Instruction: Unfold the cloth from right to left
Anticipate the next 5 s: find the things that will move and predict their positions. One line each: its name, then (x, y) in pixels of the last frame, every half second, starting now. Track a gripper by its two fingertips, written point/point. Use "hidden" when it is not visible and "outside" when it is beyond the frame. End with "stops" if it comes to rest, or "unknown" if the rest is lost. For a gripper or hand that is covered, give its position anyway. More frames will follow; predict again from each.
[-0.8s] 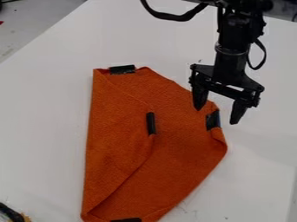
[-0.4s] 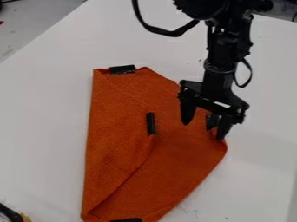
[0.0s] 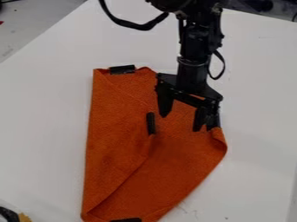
orange cloth: (145, 141) (145, 141) (145, 141) (145, 141) (147, 142) (147, 142) (142, 143) (132, 144) (116, 142) (113, 142) (113, 142)
black robot gripper: (163, 117)/(195, 131) (152, 122)/(184, 136) (141, 127)/(172, 140) (138, 134)/(163, 145) (145, 140)/(154, 144) (133, 129)/(139, 132) (87, 134)/(94, 136) (52, 136)/(59, 138) (25, 130)/(32, 131) (5, 116)/(23, 119) (0, 108)/(26, 112)

